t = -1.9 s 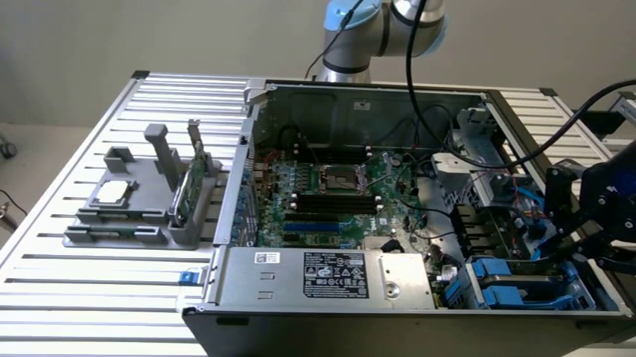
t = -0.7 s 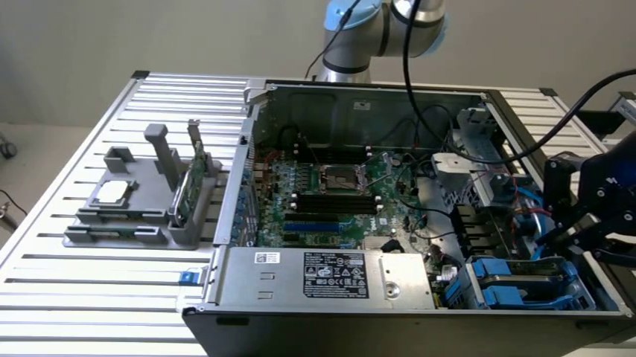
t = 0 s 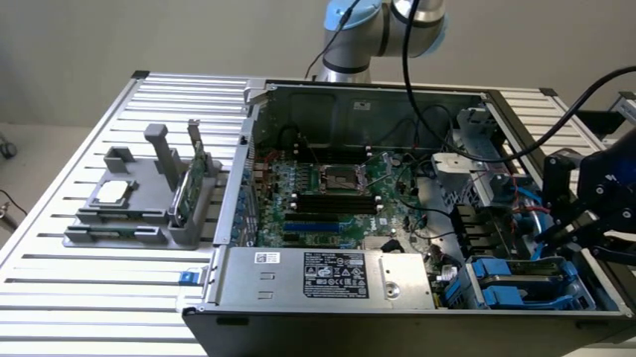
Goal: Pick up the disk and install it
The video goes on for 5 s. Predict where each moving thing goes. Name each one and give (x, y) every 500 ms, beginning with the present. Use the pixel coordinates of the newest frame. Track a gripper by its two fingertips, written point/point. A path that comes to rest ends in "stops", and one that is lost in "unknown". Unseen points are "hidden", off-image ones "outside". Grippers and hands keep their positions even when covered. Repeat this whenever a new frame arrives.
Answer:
gripper: (546, 246)/(542, 241) (543, 246)/(538, 241) (539, 246)/(534, 241) (536, 246)/(532, 241) (535, 246)/(531, 241) (533, 246)/(529, 241) (528, 244)/(524, 239) (526, 243)/(522, 238) (526, 244)/(521, 239) (529, 249)/(525, 244) (531, 252)/(527, 247)

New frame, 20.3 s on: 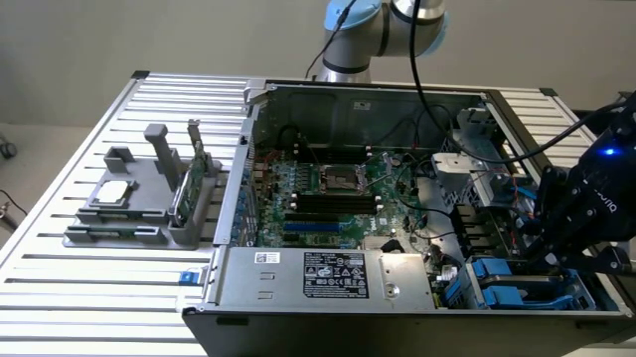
gripper: (533, 265)/(531, 260) (532, 266)/(530, 261) (532, 266)/(530, 261) (532, 267)/(530, 262) (537, 272)/(529, 255) (545, 265)/(537, 248) (553, 257)/(544, 240) (542, 256)/(533, 239) (525, 256)/(517, 239) (519, 256)/(511, 238) (519, 256)/(511, 238)

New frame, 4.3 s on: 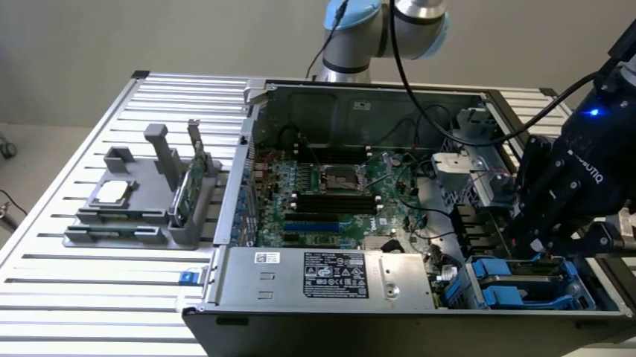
gripper: (519, 256)/(511, 238) (518, 256)/(511, 238) (519, 256)/(511, 238) (518, 255)/(510, 237) (514, 248)/(506, 232) (511, 240)/(504, 224) (519, 239)/(510, 223) (523, 240)/(515, 224) (523, 235)/(514, 220) (529, 235)/(520, 220) (534, 235)/(525, 220)

